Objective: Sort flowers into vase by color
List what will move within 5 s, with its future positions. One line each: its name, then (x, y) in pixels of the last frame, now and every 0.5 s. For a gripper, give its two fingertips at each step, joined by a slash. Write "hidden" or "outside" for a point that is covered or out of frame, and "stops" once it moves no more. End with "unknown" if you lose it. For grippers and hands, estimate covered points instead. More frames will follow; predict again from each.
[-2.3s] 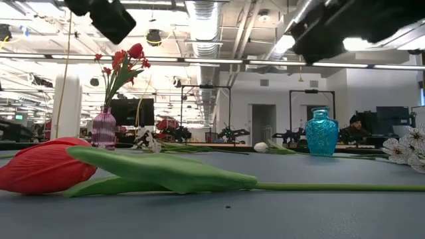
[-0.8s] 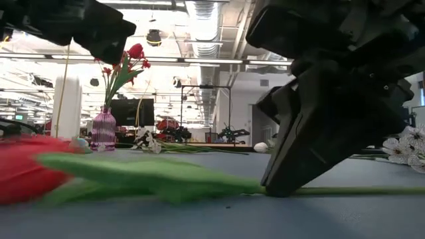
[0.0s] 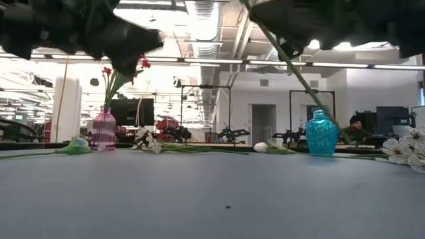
red tulip: (282, 53) (229, 41) (229, 41) (219, 35) (186, 7) hidden (100, 20) (102, 30) (98, 35) (98, 36) (100, 48)
robot's left gripper: (162, 41)/(157, 35) (196, 6)/outside outside outside outside (153, 1)/(153, 1) (98, 24)/(98, 24) (106, 35)/(106, 35) (102, 33)/(102, 33) (102, 35)/(102, 35) (101, 43)/(101, 43)
robot's right gripper: (251, 14)/(251, 15) outside outside (205, 1)/(205, 1) outside/(205, 3) (205, 6)/(203, 22) (203, 18)/(203, 31) (203, 21)/(202, 34) (202, 26)/(202, 38) stops

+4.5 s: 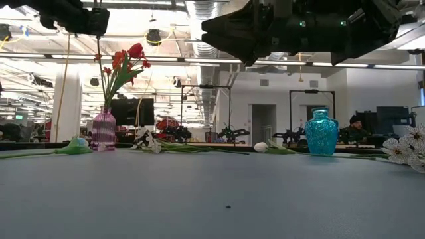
red tulip: (98, 36) (100, 48) (110, 66) (116, 75) stops
robot's left gripper: (102, 35)/(102, 35) (101, 43)/(101, 43) (108, 68)/(108, 68) (108, 84)/(111, 85) (98, 86)/(106, 89) (105, 84)/(109, 75) (62, 78)/(54, 59) outside outside outside outside
robot's right gripper: (202, 27)/(202, 39) (202, 26)/(202, 39) (204, 21)/(203, 34) (204, 27)/(203, 39) (204, 26)/(203, 39) (204, 23)/(203, 36) (208, 12)/(205, 28) (208, 12)/(205, 28) (209, 10)/(205, 27) (210, 9)/(206, 26) (212, 5)/(207, 23)

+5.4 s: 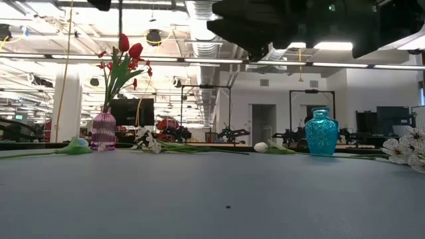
bunch of small red flowers: (121, 10) (123, 14) (141, 15) (120, 11) (95, 23) (94, 31) (97, 40) (99, 50) (101, 65) (101, 77) (98, 80)
robot's left gripper: outside outside (142, 4)/(142, 4) (120, 10)/(120, 10) (97, 35)/(97, 35) (95, 49)/(95, 49) (103, 60)/(103, 60) (105, 70)/(105, 70) (105, 86)/(105, 86) (106, 101)/(106, 101) (102, 100)/(108, 100)
robot's right gripper: (214, 8)/(208, 26) outside outside (187, 5)/(186, 22) (187, 16)/(186, 30) (187, 16)/(186, 30) (189, 20)/(187, 34) (190, 24)/(188, 37) stops

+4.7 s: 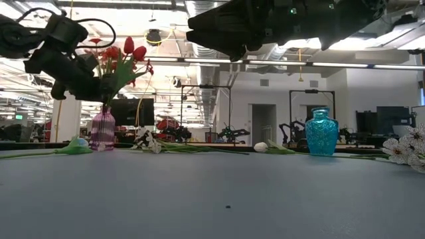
bunch of small red flowers: (101, 80) (97, 80) (94, 80) stops
bunch of small white flowers: (402, 151) (402, 151) (402, 151) (402, 151) (402, 151) (402, 151) (402, 151) (402, 151) (404, 148) (400, 134) (373, 63)
robot's left gripper: (105, 101)/(107, 101) (98, 101)/(105, 101) (100, 107)/(106, 107) (102, 116)/(106, 114) (127, 90)/(128, 85) (133, 64)/(130, 58) (147, 51)/(142, 46) (149, 51)/(145, 45) (151, 48)/(147, 42) stops
robot's right gripper: (190, 24)/(188, 37) (190, 24)/(188, 37) (190, 23)/(188, 37) (190, 22)/(188, 36) (192, 27)/(190, 41) (258, 59)/(254, 73) (342, 123)/(323, 120) (397, 139)/(372, 141) (402, 158)/(380, 161) (401, 163)/(397, 164) (406, 138)/(403, 138)

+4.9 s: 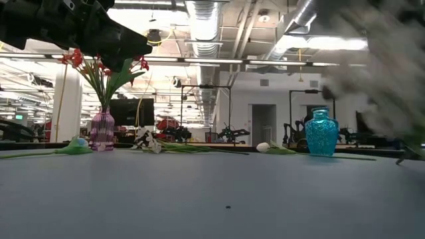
bunch of small white flowers: (382, 70) (317, 23) (321, 20) (322, 32) (323, 44) (324, 56) (309, 72) stops
robot's left gripper: (151, 49)/(147, 43) (151, 49)/(146, 43) (150, 50)/(146, 43) (149, 49)/(144, 43) (148, 50)/(142, 43) (148, 50)/(142, 43) (147, 49)/(141, 41) (146, 48)/(140, 40) (144, 52)/(138, 45) stops
robot's right gripper: (417, 151)/(413, 151) (318, 37)/(317, 38) (318, 33)/(318, 33) (317, 54)/(318, 55) (317, 76)/(318, 76) (319, 82)/(323, 84) (328, 80)/(338, 86) (340, 79)/(349, 89) (358, 115)/(371, 122) (352, 148)/(367, 152) (354, 165)/(360, 165)

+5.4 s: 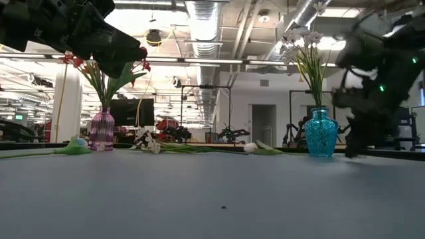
white tulip: (290, 151) (272, 83) (265, 23) (250, 5) (236, 6) (223, 18) (209, 39) (210, 43) (220, 43) (257, 41) (309, 37)
robot's left gripper: (145, 53)/(140, 46) (147, 47)/(142, 39) (166, 9)/outside outside outside outside (222, 19)/(222, 19) (222, 16)/(222, 16) (221, 27)/(221, 26) (190, 35)/(191, 34) (162, 47)/(164, 44)
robot's right gripper: (346, 158)/(346, 158) (305, 94)/(305, 94) (283, 10)/(283, 10) (248, 12)/(248, 12) (238, 6)/(238, 6) outside/(239, 4) outside outside outside outside (312, 24)/(312, 24)

